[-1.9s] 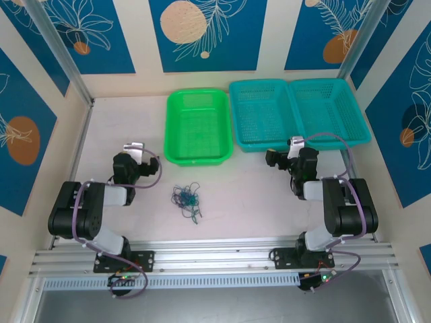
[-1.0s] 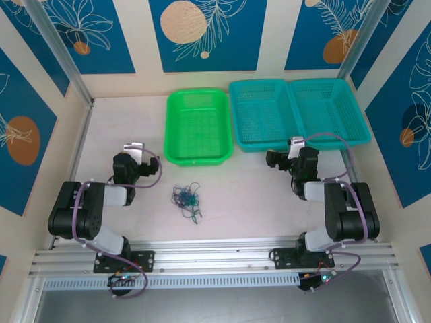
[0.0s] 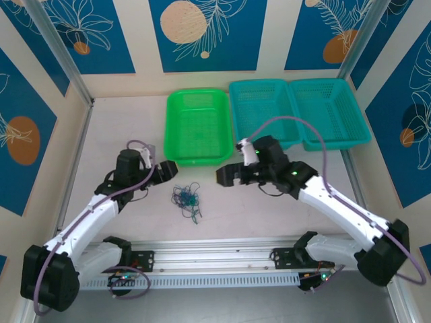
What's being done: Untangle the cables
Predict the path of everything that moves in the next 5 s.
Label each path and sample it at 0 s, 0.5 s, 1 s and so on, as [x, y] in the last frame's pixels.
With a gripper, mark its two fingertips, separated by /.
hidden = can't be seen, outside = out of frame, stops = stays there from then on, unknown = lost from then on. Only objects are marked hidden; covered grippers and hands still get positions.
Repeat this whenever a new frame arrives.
short blue cable: [183, 198] [183, 198] [183, 198] [186, 198] [190, 198] [194, 198] [200, 193] [201, 190] [203, 181] [168, 182] [182, 153]
long blue cable: [187, 199] [187, 199] [187, 199] [191, 199] [198, 198] [205, 196] [209, 193] [209, 190] [227, 188] [258, 190] [259, 189]
tangled cable bundle: [187, 201] [187, 201] [187, 201] [191, 201] [199, 201] [206, 200] [209, 196] [209, 194] [228, 192] [258, 192] [258, 191]
robot's left gripper: [163, 171]/[176, 166] [168, 186]/[176, 183] [178, 185]/[182, 183] [179, 184]/[179, 184] [161, 182]/[161, 182] [165, 181]/[178, 182] [183, 187]/[194, 194] [194, 193]/[194, 193] [180, 182]/[180, 182] [149, 176]/[149, 176] [169, 164]/[169, 164]
robot's right gripper: [217, 175]/[236, 171] [193, 197]/[213, 191] [179, 201]/[199, 194] [185, 199]/[194, 195] [202, 196]/[208, 194] [205, 199]/[209, 197] [207, 192]/[210, 190] [207, 191]/[210, 189] [229, 188]/[237, 188] [257, 187]/[270, 191] [256, 169]/[276, 175]

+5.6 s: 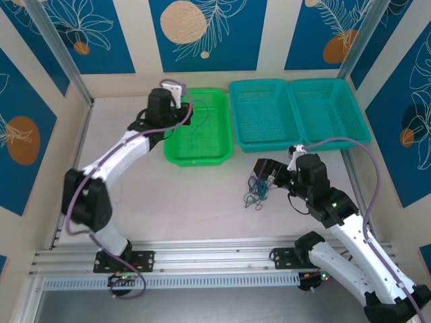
long blue cable: [259, 188] [259, 188] [256, 190] [239, 194] [213, 198] [201, 199] [200, 199] [201, 196] [203, 191] [205, 186] [206, 184]
tangled cable bundle: [258, 191] [258, 191] [255, 192] [239, 195] [215, 199] [205, 201] [203, 201] [208, 199] [216, 195] [225, 191] [227, 187]
robot's left gripper: [190, 106]/[190, 106] [183, 115]/[200, 115] [186, 143]/[202, 148] [172, 175]/[191, 181] [168, 191]/[184, 196] [177, 188]/[187, 187] [191, 189]/[195, 188] [191, 186]/[191, 186] [172, 183]/[172, 183] [152, 181]/[152, 181] [159, 188]/[168, 188]
robot's right gripper: [257, 163]/[278, 169] [258, 170]/[278, 177] [256, 177]/[275, 185] [229, 194]/[230, 194] [208, 202]/[216, 192] [212, 201]/[224, 195] [197, 204]/[209, 197] [200, 203]/[208, 198] [212, 199]/[216, 197] [237, 190]/[241, 190] [234, 183]/[235, 183]

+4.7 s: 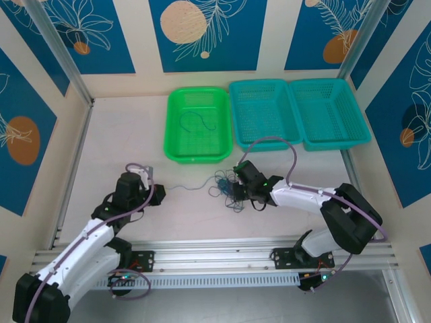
long blue cable: [205, 184] [206, 183] [206, 182] [206, 181] [205, 178] [208, 179] [205, 180] [202, 180] [199, 178] [197, 177] [200, 189]
tangled cable bundle: [228, 190] [226, 186] [224, 182] [223, 181] [224, 183] [245, 184] [248, 186] [250, 188] [252, 189] [258, 187] [256, 181]
robot's left gripper: [163, 189]/[164, 188] [165, 185]/[173, 186] [187, 180]/[201, 198] [204, 165]/[215, 185] [196, 162]/[196, 162] [172, 172]/[172, 172] [148, 174]/[148, 174] [153, 174]/[153, 174] [153, 172]/[153, 172] [134, 180]/[134, 180] [131, 181]/[150, 179]
robot's right gripper: [236, 190]/[237, 189] [231, 182]/[232, 182] [229, 178]/[229, 177] [226, 179]/[226, 179] [230, 182]/[231, 182] [256, 183]/[258, 184] [294, 195]/[294, 196] [274, 184]/[288, 196] [237, 185]/[260, 185] [255, 187]/[262, 188] [252, 178]/[254, 178]

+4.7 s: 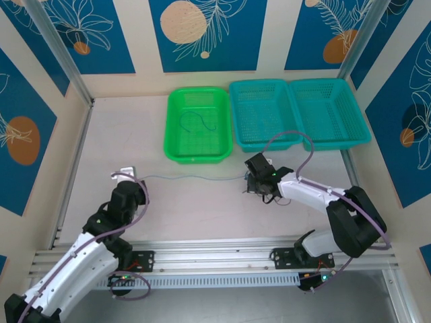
long blue cable: [197, 178] [201, 196] [201, 204] [199, 205] [205, 201] [214, 196] [209, 198] [203, 199] [201, 197] [197, 194] [197, 192]
tangled cable bundle: [262, 186] [253, 178] [243, 174] [236, 175] [252, 176] [263, 179] [248, 178] [237, 175] [233, 175] [229, 175] [238, 180]
robot's left gripper: [135, 182]/[140, 182] [135, 176]/[156, 176] [194, 178]/[205, 193] [219, 172]/[226, 188] [222, 174]/[222, 174] [185, 157]/[185, 157] [212, 174]/[219, 183] [224, 175]/[228, 182] [220, 172]/[220, 172] [198, 174]/[198, 174] [175, 165]/[175, 165]
robot's right gripper: [257, 184]/[258, 184] [251, 176]/[252, 176] [241, 177]/[242, 177] [234, 179]/[235, 179] [244, 177]/[245, 177] [273, 187]/[274, 188] [243, 177]/[244, 177] [234, 180]/[236, 179] [237, 181]/[240, 181] [235, 175]/[236, 176] [266, 179]/[267, 180]

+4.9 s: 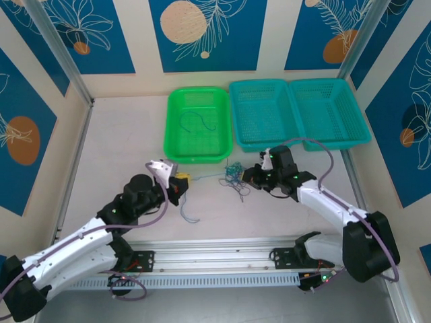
long blue cable: [194, 192] [211, 194] [207, 201] [204, 206] [204, 206] [204, 206] [203, 209] [200, 217] [198, 222] stops
tangled cable bundle: [234, 178] [251, 188] [241, 189] [232, 190] [232, 191] [233, 193] [228, 188] [219, 186] [215, 187] [217, 185] [218, 182]
robot's left gripper: [188, 175]/[188, 175] [195, 170]/[201, 174] [215, 173]/[225, 194] [220, 180]/[221, 180] [222, 182]/[222, 182] [223, 182]/[223, 182] [220, 181]/[221, 181] [198, 182]/[198, 182] [204, 188]/[204, 188] [207, 186]/[207, 187] [195, 177]/[195, 178]
robot's right gripper: [244, 177]/[245, 178] [261, 190]/[262, 190] [243, 190]/[244, 190] [239, 197]/[244, 196] [238, 174]/[252, 174] [226, 174]/[233, 177] [236, 174]/[236, 174] [269, 179]/[269, 180] [225, 181]/[240, 180] [215, 185]/[219, 185] [236, 173]/[236, 173]

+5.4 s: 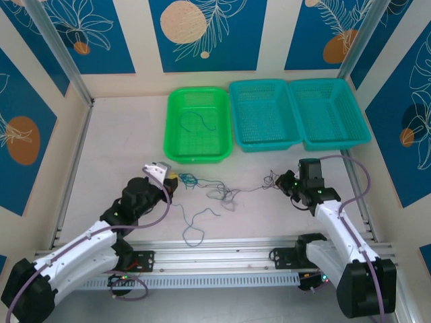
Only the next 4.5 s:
tangled cable bundle: [223, 188] [213, 179] [208, 182] [207, 184] [212, 188] [214, 191] [216, 190] [219, 186] [221, 182] [240, 182]
robot's left gripper: [177, 175]/[177, 175] [194, 182]/[194, 182] [201, 183]/[201, 183] [200, 183]/[200, 183] [192, 177]/[192, 177] [196, 181]/[196, 181] [210, 176]/[210, 176] [211, 177]/[211, 177] [197, 171]/[198, 172] [191, 165]/[191, 166]
robot's right gripper: [278, 181]/[279, 181] [236, 179]/[251, 179] [210, 174]/[220, 177] [208, 175]/[209, 175] [252, 177]/[253, 177] [250, 176]/[266, 181] [215, 188]/[225, 182] [209, 178]/[211, 176] [225, 166]/[225, 166] [263, 173]/[264, 173]

